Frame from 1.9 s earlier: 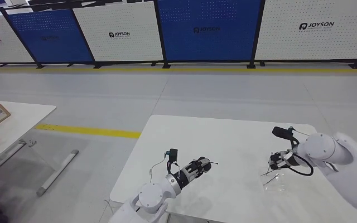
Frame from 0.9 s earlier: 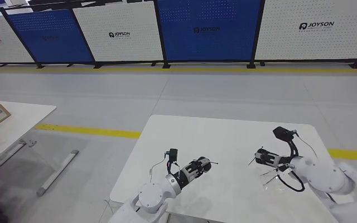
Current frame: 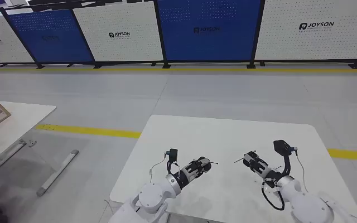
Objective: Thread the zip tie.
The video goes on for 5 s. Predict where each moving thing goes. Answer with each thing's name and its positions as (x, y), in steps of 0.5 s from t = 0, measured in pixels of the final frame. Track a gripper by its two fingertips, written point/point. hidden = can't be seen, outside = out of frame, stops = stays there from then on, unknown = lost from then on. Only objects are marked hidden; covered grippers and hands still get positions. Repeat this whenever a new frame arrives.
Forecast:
black zip tie: (205, 162) (205, 162) (205, 162) (205, 162) (205, 162) (207, 160) (208, 160) (208, 160) (208, 160) (209, 161) (215, 166)
black zip tie: (245, 157) (249, 146) (249, 148) (249, 150) (249, 150) (249, 150) (252, 152) (255, 155) (258, 157) (256, 164) (256, 166)
robot's left gripper: (210, 159)/(210, 158) (210, 159)/(210, 158) (210, 159)/(210, 158) (210, 159)/(210, 158) (210, 159)/(210, 158) (212, 157)/(212, 157) (212, 157)/(212, 157) (212, 157)/(212, 157) (212, 157)/(212, 157) (212, 157)/(212, 157) (220, 164)/(220, 164)
robot's right gripper: (244, 155)/(244, 155) (248, 143)/(249, 143) (246, 144)/(246, 144) (249, 147)/(249, 148) (249, 147)/(249, 148) (249, 147)/(249, 148) (265, 142)/(265, 142) (252, 149)/(252, 149) (257, 155)/(257, 155) (254, 161)/(255, 161) (254, 161)/(254, 161)

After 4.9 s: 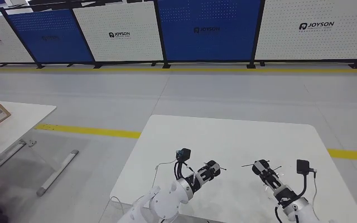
black zip tie: (215, 166) (215, 166) (218, 170) (221, 172) stops
black zip tie: (256, 164) (254, 173) (253, 173) (250, 174) (250, 174) (252, 176) (250, 175) (248, 174) (245, 173) (244, 172) (241, 172)
robot's left gripper: (220, 164)/(220, 164) (220, 164)/(220, 164) (224, 171)/(224, 171) (226, 169)/(226, 169) stops
robot's right gripper: (254, 161)/(255, 161) (253, 171)/(253, 171) (253, 171)/(253, 171) (246, 173)/(246, 173) (249, 170)/(249, 170) (252, 174)/(252, 174) (252, 174)/(252, 174) (245, 172)/(245, 173) (244, 171)/(244, 171) (244, 170)/(244, 170) (239, 170)/(239, 170)

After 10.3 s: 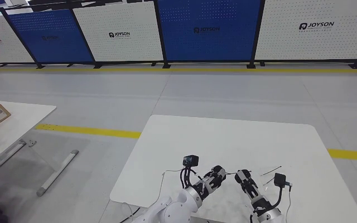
black zip tie: (220, 172) (221, 171) (220, 170) (219, 166) (217, 162) (216, 159) (218, 161) (221, 162) (222, 164) stops
black zip tie: (238, 173) (238, 172) (238, 171) (237, 167) (235, 162) (235, 158) (238, 159) (240, 161) (243, 163) (244, 166) (239, 166)
robot's left gripper: (226, 169)/(226, 169) (226, 169)/(227, 169) (226, 168)/(226, 168) (227, 164)/(227, 164) (221, 157)/(221, 157) (221, 157)/(222, 156) (223, 157)/(223, 157) (226, 160)/(226, 160) (228, 162)/(228, 162) stops
robot's right gripper: (238, 170)/(238, 170) (238, 170)/(238, 170) (235, 170)/(237, 172) (241, 173)/(246, 178) (235, 173)/(251, 172) (227, 175)/(251, 171) (228, 172)/(250, 169) (226, 168)/(240, 166) (225, 168)/(236, 166) (227, 166)/(234, 165) (231, 165)/(231, 165)

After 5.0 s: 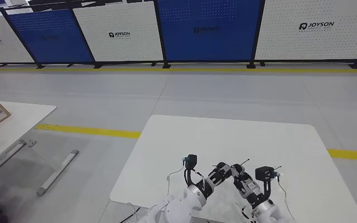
black zip tie: (239, 166) (249, 168) (248, 168) (248, 167) (246, 168) (249, 168) (248, 167) (247, 166) (245, 167) (244, 167) (248, 167)
robot's right gripper: (231, 165)/(231, 165) (229, 166)/(229, 166) (229, 167)/(229, 167) (226, 168)/(238, 165) (231, 166)/(235, 165) stops

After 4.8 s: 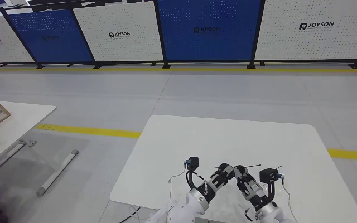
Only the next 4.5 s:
black zip tie: (226, 167) (227, 168) (227, 168) (227, 168) (227, 169) (229, 171) (228, 171) (219, 165) (209, 159) (208, 161)
black zip tie: (248, 167) (248, 167) (246, 167) (244, 168) (244, 169) (244, 172) (237, 172) (226, 165) (215, 159) (215, 162)
robot's left gripper: (233, 165)/(233, 165) (233, 166)/(234, 166) (233, 166)/(233, 166) (232, 166)/(232, 166) (234, 167)/(234, 166) (238, 169)/(239, 169) (240, 171)/(240, 171) (234, 168)/(234, 168) (214, 156)/(214, 155) (213, 158)/(213, 158)
robot's right gripper: (233, 166)/(234, 166) (230, 168)/(240, 165) (233, 166)/(236, 166) (234, 166)/(234, 166) (232, 167)/(232, 167) (231, 168)/(231, 168) (231, 168)/(231, 168) (231, 167)/(233, 167) (258, 163)/(271, 163) (336, 163)/(326, 171)

